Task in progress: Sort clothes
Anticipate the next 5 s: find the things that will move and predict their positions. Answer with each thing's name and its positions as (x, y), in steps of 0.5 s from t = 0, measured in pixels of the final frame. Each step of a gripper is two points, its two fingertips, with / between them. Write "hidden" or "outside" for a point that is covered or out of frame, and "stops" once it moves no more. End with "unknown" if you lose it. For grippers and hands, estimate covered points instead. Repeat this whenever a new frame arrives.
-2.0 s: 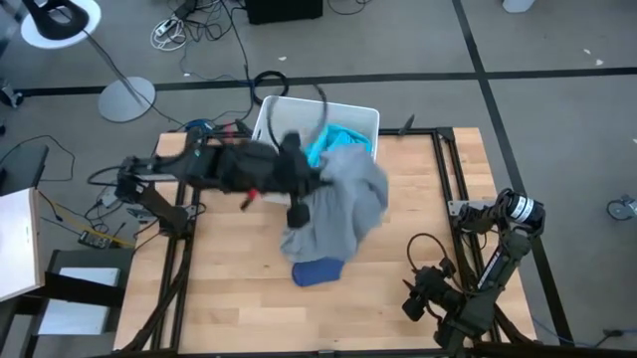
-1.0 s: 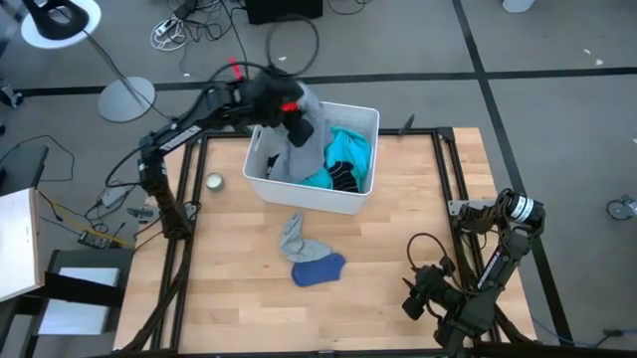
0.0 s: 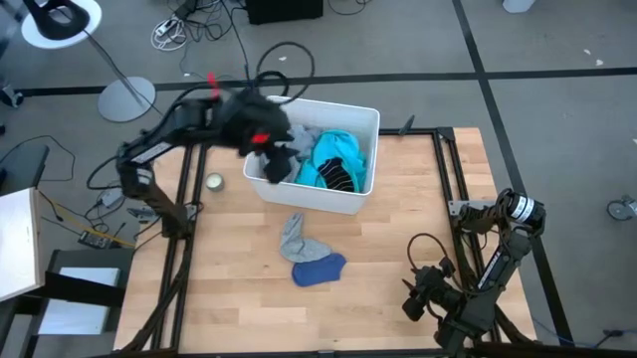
gray sock: (301, 243) (301, 243) (301, 243) (301, 243) (299, 242) (296, 240) (294, 232) (299, 199) (305, 165) (313, 166) (322, 167)
blue sock: (318, 270) (318, 270) (318, 270) (317, 270) (315, 267) (310, 259) (308, 254) (313, 255) (318, 257) stops
robot's left gripper: (294, 139)/(299, 151) (300, 199)/(302, 215) (317, 254)/(316, 268) (296, 245)/(296, 257) (274, 231)/(274, 242) (272, 231)/(272, 241) (272, 230)/(272, 240) (272, 230)/(272, 240) (284, 235)/(285, 246) (299, 239)/(300, 250) (312, 245)/(313, 256)
robot's right gripper: (404, 279)/(412, 270) (399, 278)/(407, 268) (375, 283)/(381, 273) (336, 275)/(339, 263) (300, 251)/(302, 239) (303, 260)/(305, 250) (302, 237)/(302, 236) (304, 212)/(304, 212) (314, 150)/(314, 150) (333, 141)/(335, 138) (362, 163)/(365, 152)

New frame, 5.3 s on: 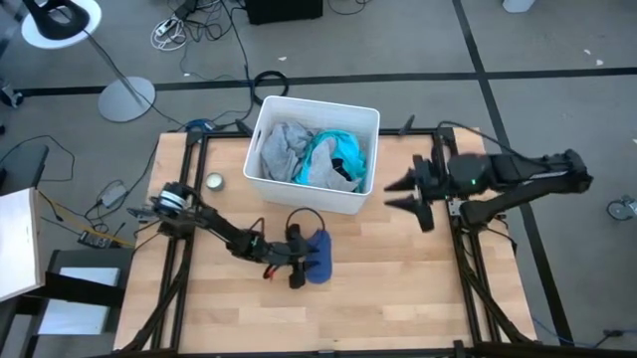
blue sock: (318, 257) (323, 236) (328, 215) (332, 195) (327, 184) (323, 175) stops
robot's left gripper: (319, 251)/(320, 262) (326, 259)/(326, 259) (329, 250)/(329, 250) (328, 188)/(328, 188) (318, 136)/(319, 138) (309, 141)/(312, 148) (277, 185)/(277, 194) (265, 213)/(263, 221) (259, 219)/(257, 227) (256, 209)/(254, 217) (246, 202)/(245, 209)
robot's right gripper: (385, 202)/(384, 190) (388, 233)/(390, 223) (383, 233)/(385, 224) (383, 234)/(384, 224) (386, 242)/(385, 232) (387, 247)/(386, 237) (385, 230)/(386, 220) (387, 223)/(387, 212) (390, 218)/(389, 207) stops

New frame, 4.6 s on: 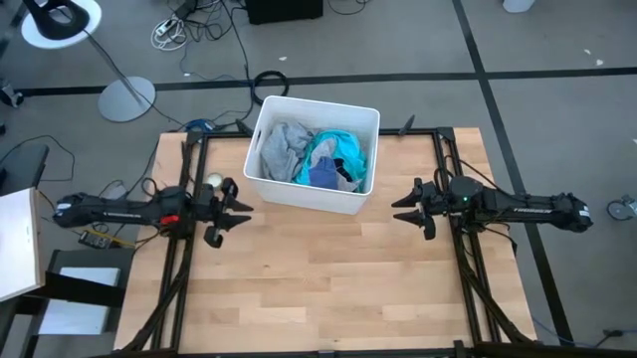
robot's right gripper: (393, 215)/(392, 206) (393, 216)/(392, 206) (394, 216)/(392, 207) (394, 216)/(392, 206) (391, 210)/(391, 200) (392, 206)/(392, 196) (394, 211)/(394, 201) (395, 204)/(397, 193) (400, 187)/(405, 178) stops

